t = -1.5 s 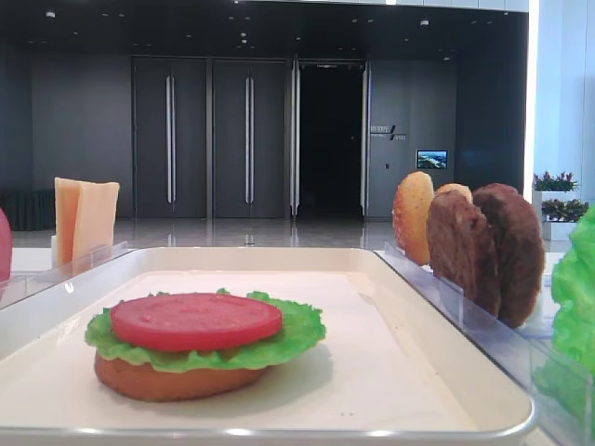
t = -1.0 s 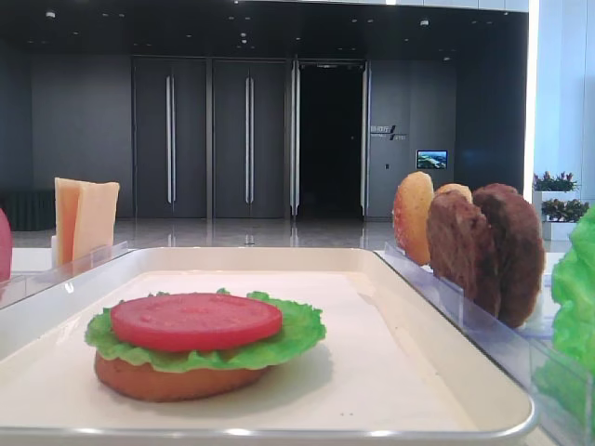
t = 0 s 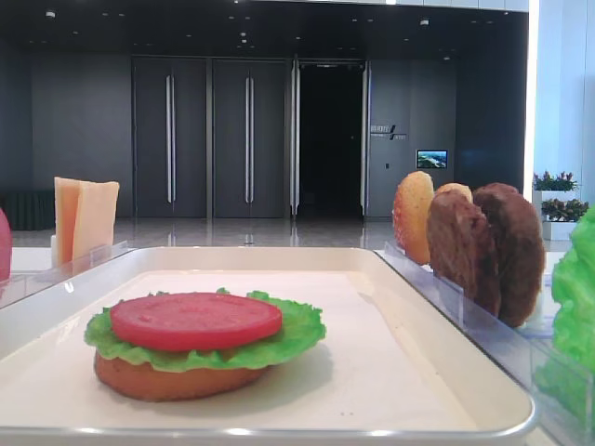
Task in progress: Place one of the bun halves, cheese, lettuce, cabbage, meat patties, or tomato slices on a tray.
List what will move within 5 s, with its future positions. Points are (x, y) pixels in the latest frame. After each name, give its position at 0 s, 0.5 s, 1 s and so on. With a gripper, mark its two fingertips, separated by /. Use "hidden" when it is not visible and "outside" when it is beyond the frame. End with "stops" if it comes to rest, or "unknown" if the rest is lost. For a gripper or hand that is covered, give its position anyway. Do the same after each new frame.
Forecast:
brown meat patty: (463, 257) (463, 257) (463, 257) (463, 257) (463, 257) (463, 257) (463, 257) (463, 257) (463, 257) (463, 256) (465, 235)
robot's right gripper: outside outside (562, 22)/outside (420, 65)/(470, 74) (412, 99)/(487, 108) (405, 147)/(478, 154) (397, 147)/(467, 155) (397, 179)/(466, 185) (395, 208)/(463, 213) (401, 245)/(464, 247) (435, 249)/(458, 249)

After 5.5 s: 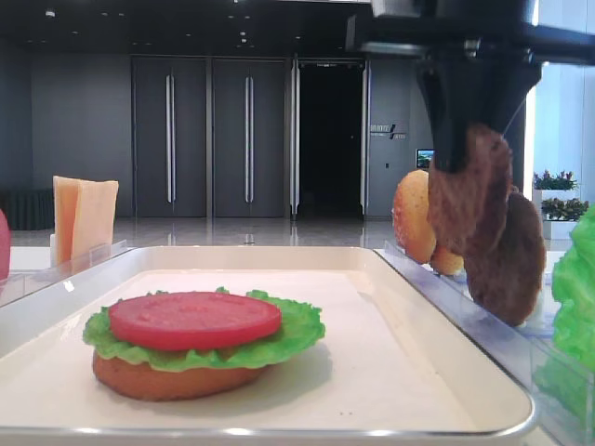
brown meat patty: (470, 190) (505, 66) (528, 49) hidden hidden hidden hidden (139, 238) (145, 246) (152, 255) (159, 265)
robot's right gripper: (445, 180)/(467, 181) (479, 48)/(503, 51) (504, 17)/(532, 25) (458, 18)/(489, 35) outside outside (92, 109)/(106, 139) (145, 193)/(162, 216) (164, 219)/(182, 240) (164, 219)/(182, 240) (158, 212)/(188, 247)

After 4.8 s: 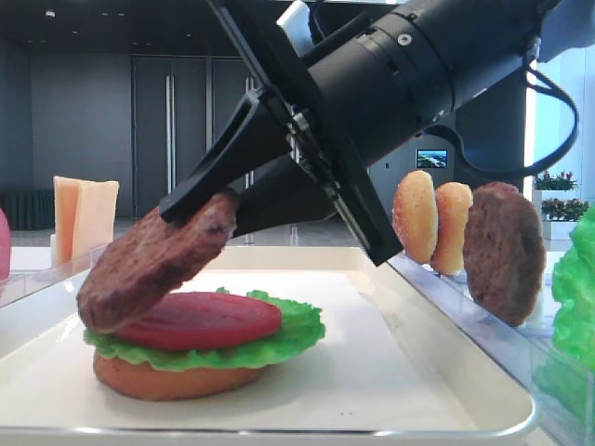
brown meat patty: (156, 261) (163, 270) (165, 276) (174, 293) (178, 302) stops
robot's right gripper: (163, 218)/(183, 242) (163, 216)/(196, 253) (178, 228)/(211, 263) (186, 192)/(235, 240) (204, 120)/(253, 168) (403, 113)/(446, 139) outside outside stops

